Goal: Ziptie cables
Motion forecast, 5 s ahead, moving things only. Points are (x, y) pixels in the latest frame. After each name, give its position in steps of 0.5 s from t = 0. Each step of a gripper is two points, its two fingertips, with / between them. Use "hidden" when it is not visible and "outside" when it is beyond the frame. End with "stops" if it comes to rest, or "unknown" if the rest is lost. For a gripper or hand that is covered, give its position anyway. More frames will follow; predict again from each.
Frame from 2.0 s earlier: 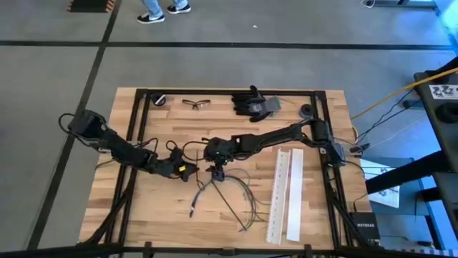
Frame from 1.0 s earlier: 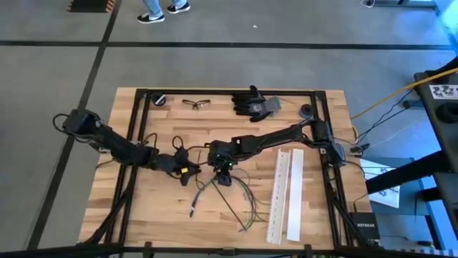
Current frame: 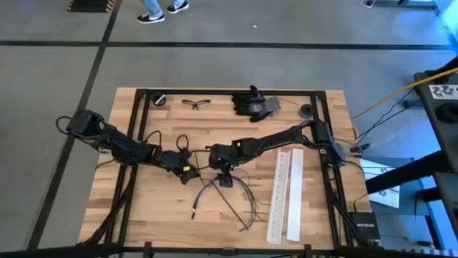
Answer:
long black zip tie: (229, 204) (229, 204) (220, 205) (211, 206) (202, 206) (201, 207) (201, 207) (200, 206) (205, 208) (210, 211) (214, 212)
black zip tie: (199, 171) (200, 171) (200, 169) (200, 167) (200, 165) stops
left gripper: (200, 174)/(200, 176) (202, 172)/(202, 173) (204, 170)/(204, 171) (206, 168)/(206, 169) (208, 166)/(208, 167) (207, 166)/(207, 167) (207, 165)/(207, 167) (208, 163)/(208, 165) (208, 160)/(208, 162) (206, 158)/(206, 160) (201, 163)/(201, 167)
right gripper: (214, 178)/(217, 180) (214, 178)/(217, 180) (213, 178)/(216, 180) (212, 177)/(215, 180) (210, 176)/(214, 181) (217, 165)/(219, 176) (213, 164)/(215, 176) (203, 172)/(205, 180) (204, 174)/(205, 179) stops

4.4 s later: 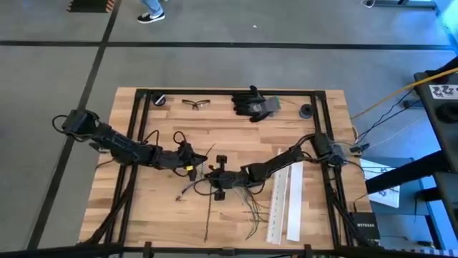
long black zip tie: (209, 211) (213, 211) (217, 212) (221, 213) (219, 213) (216, 212) (215, 210) (217, 208) stops
left gripper: (208, 157)/(208, 159) (202, 162)/(202, 166) (197, 167)/(197, 172) (191, 171)/(191, 179) (199, 173)/(198, 181) (202, 175)/(201, 181) (203, 176)/(202, 179) (204, 176)/(203, 179) (205, 173)/(204, 176) (209, 173)/(208, 176) (213, 173)/(213, 176)
right gripper: (204, 175)/(205, 178) (204, 176)/(205, 179) (204, 177)/(205, 180) (205, 178)/(205, 181) (201, 178)/(201, 181) (200, 178)/(201, 180) (201, 176)/(202, 180) (203, 171)/(205, 181) (209, 167)/(210, 179) (218, 168)/(219, 179) (227, 169)/(229, 179)

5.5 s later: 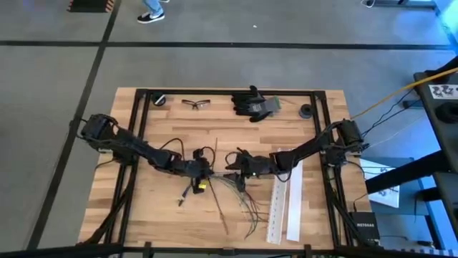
bundle of colored wires: (230, 190) (230, 191) (230, 191) (232, 193) (233, 196) (232, 198) stops
long black zip tie: (218, 204) (218, 207) (219, 209) (218, 203) (218, 202) (220, 209) (222, 214) (223, 213) (223, 213) (221, 216) (221, 217)
black zip tie: (214, 159) (212, 161) (211, 163) (211, 170) (212, 175) (212, 177) (211, 176) (213, 173) (213, 174) stops
left gripper: (214, 172)/(213, 174) (212, 175)/(211, 177) (211, 176)/(210, 178) (212, 178)/(211, 180) (211, 182)/(210, 184) (208, 186)/(208, 188) (208, 186)/(208, 188) (209, 185)/(209, 187) (209, 183)/(209, 185) (208, 187)/(207, 189) (208, 188)/(207, 190)
right gripper: (225, 167)/(223, 176) (214, 168)/(213, 174) (209, 172)/(209, 175) (212, 167)/(213, 169) (218, 156)/(218, 158) (228, 139)/(229, 143) (228, 149)/(228, 156) (213, 176)/(213, 184) (207, 183)/(207, 185) (208, 162)/(209, 164) (224, 147)/(225, 151)

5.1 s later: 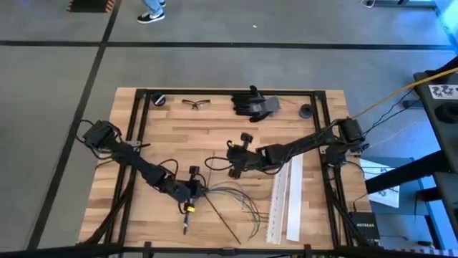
long black zip tie: (221, 217) (222, 217) (223, 216) (225, 215) (225, 214) (225, 214) (225, 214) (224, 214) (221, 208) (219, 207) (218, 207)
left gripper: (208, 188)/(208, 191) (210, 188)/(210, 191) (209, 188)/(209, 191) (209, 188)/(208, 191) (207, 185)/(206, 190) (205, 180)/(203, 189) (211, 176)/(208, 184) (213, 177)/(211, 180) stops
right gripper: (228, 144)/(228, 148) (214, 179)/(213, 187) (209, 178)/(210, 187) (207, 182)/(208, 187) (207, 186)/(208, 188) (207, 186)/(208, 188) (207, 186)/(208, 188) (206, 185)/(207, 187) (212, 176)/(214, 181) (211, 175)/(213, 179) (208, 175)/(209, 179)

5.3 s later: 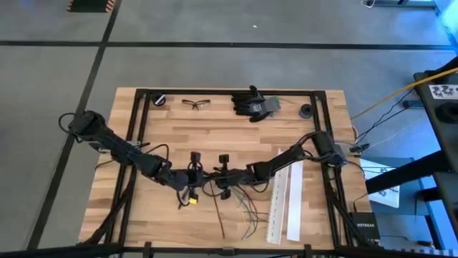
long black zip tie: (217, 206) (208, 207) (188, 202) (186, 202) (191, 207) stops
black zip tie: (205, 171) (200, 166) (190, 157) (187, 157) (188, 162) stops
left gripper: (213, 174)/(212, 176) (202, 154)/(202, 156) (189, 135)/(189, 136) (192, 143)/(192, 144) (197, 152)/(197, 153) (199, 154)/(199, 156) (199, 155)/(199, 157) (198, 154)/(198, 156) (198, 154)/(198, 156) (198, 154)/(198, 157) (194, 152)/(194, 158)
right gripper: (205, 176)/(206, 178) (205, 179)/(206, 181) (205, 181)/(206, 183) (206, 177)/(207, 183) (202, 166)/(202, 177) (198, 160)/(196, 172) (195, 159)/(194, 171) (195, 159)/(196, 172) (196, 158)/(196, 171) (190, 157)/(190, 171) (190, 159)/(189, 167)

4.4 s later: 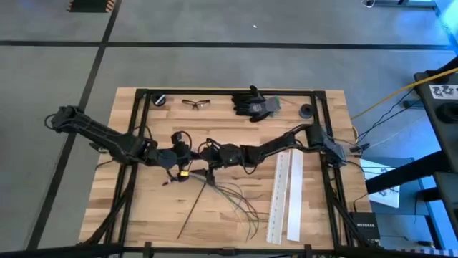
left gripper: (199, 155)/(199, 157) (194, 153)/(195, 158) (190, 151)/(191, 158) (187, 157)/(187, 165) (185, 168)/(183, 175) (189, 164)/(189, 167) (192, 163)/(191, 166) (192, 163)/(192, 166) (193, 160)/(192, 164) (188, 150)/(186, 155) (180, 144)/(179, 148)
right gripper: (190, 157)/(190, 171) (190, 158)/(189, 168) (189, 160)/(189, 164) (189, 161)/(189, 163) (189, 161)/(189, 163) (190, 159)/(190, 162) (201, 155)/(202, 162) (188, 161)/(189, 169) (185, 166)/(185, 169) stops

